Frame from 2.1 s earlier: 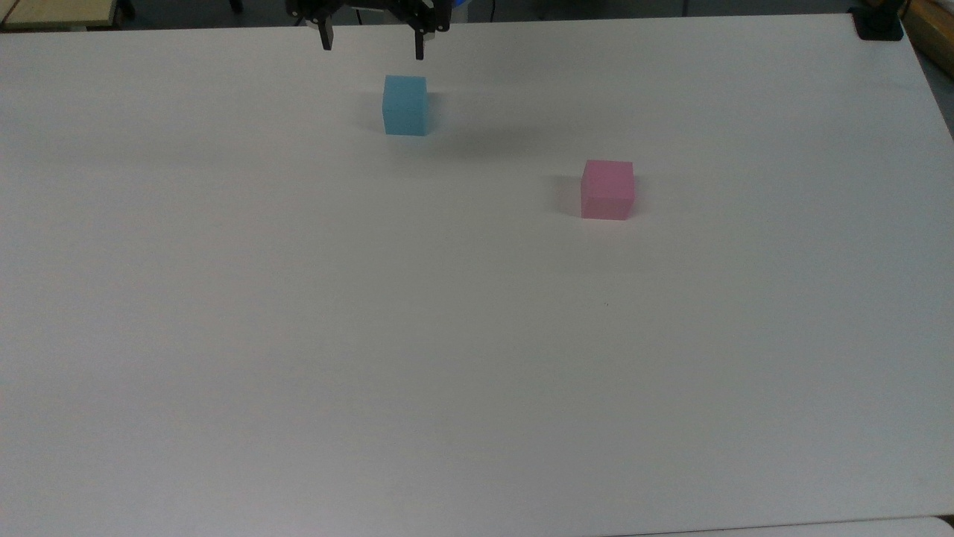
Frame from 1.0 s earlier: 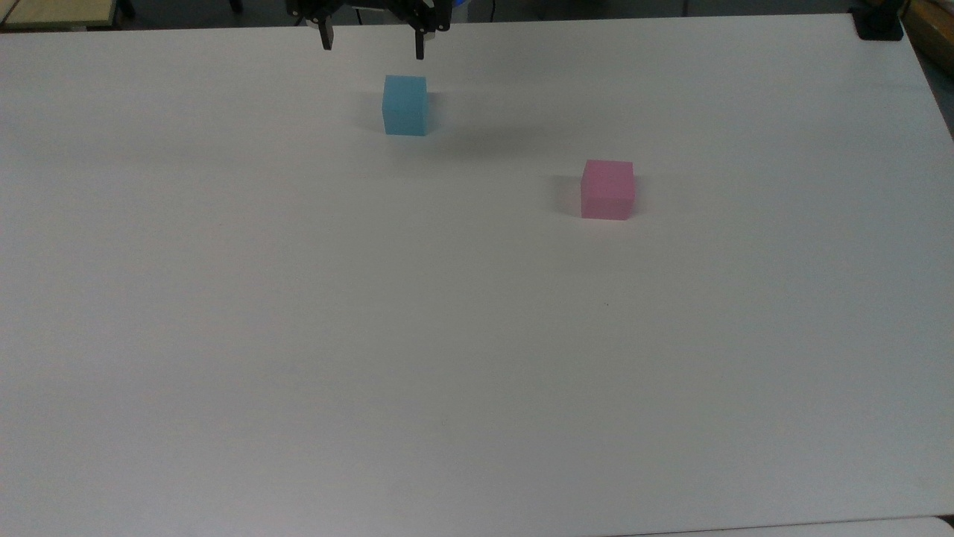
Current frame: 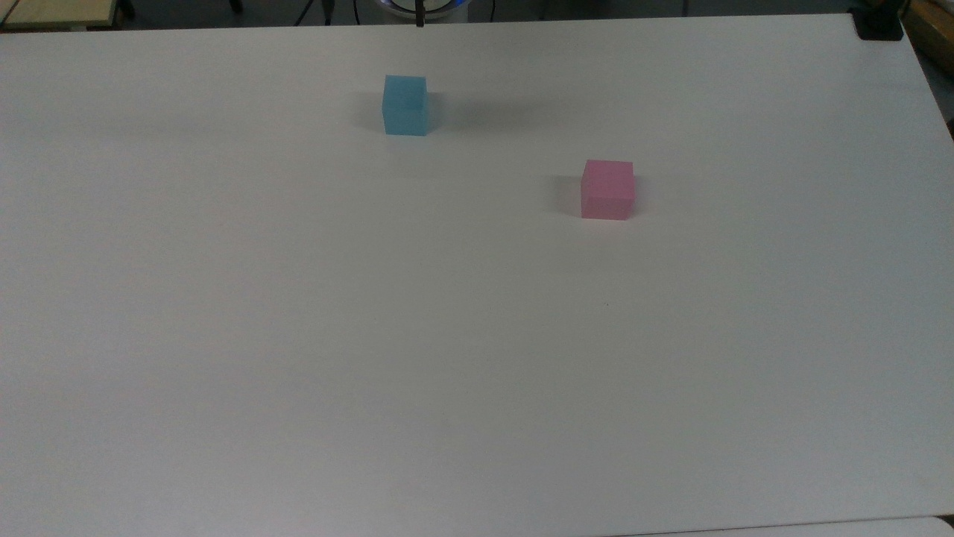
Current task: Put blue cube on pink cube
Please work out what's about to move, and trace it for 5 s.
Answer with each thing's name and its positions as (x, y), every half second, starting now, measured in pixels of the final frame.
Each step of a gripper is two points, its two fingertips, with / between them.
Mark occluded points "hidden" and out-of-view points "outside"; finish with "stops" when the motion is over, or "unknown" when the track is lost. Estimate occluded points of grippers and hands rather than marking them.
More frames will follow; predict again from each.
blue cube: (405, 106) (405, 106) (405, 106) (405, 106) (405, 106) (405, 106) (406, 106) (408, 106) (397, 97) (378, 52) (370, 11)
gripper: (333, 5)/(419, 20) outside outside (366, 19)/(435, 25) (365, 87)/(426, 98) (374, 100)/(434, 112) (380, 112)/(433, 122) (387, 117)/(424, 124) (376, 110)/(415, 117) (355, 67)/(398, 77) outside

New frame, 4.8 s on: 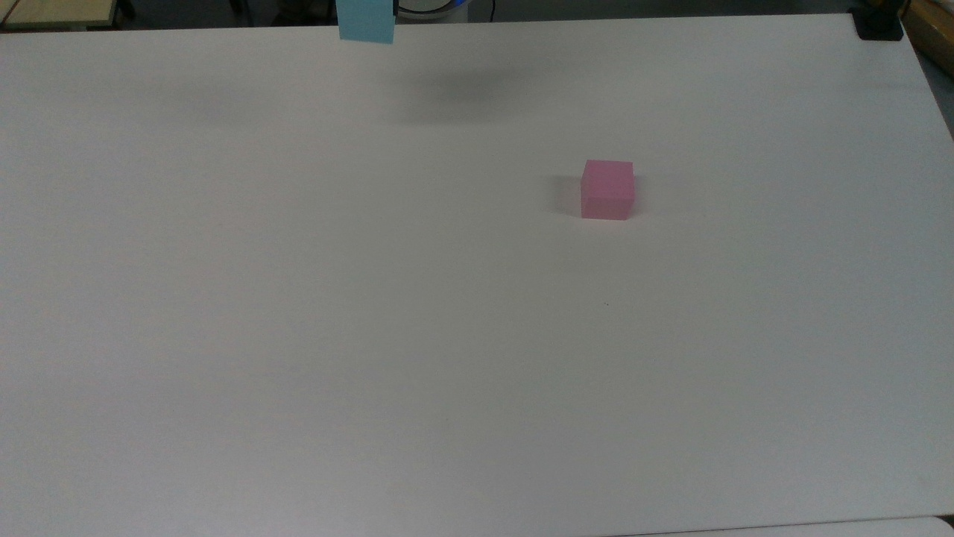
blue cube: (365, 9) (377, 14) (504, 32) (593, 65) (629, 83) (628, 125) (618, 153) (617, 161) stops
gripper: (344, 5)/(394, 17) (352, 2)/(403, 12) (467, 39)/(519, 46) (586, 84)/(637, 92) (605, 96)/(655, 103) (606, 154)/(651, 163) (594, 174)/(637, 184) (593, 181)/(634, 190) (594, 188)/(635, 196) (583, 181)/(647, 194) (589, 171)/(655, 183)

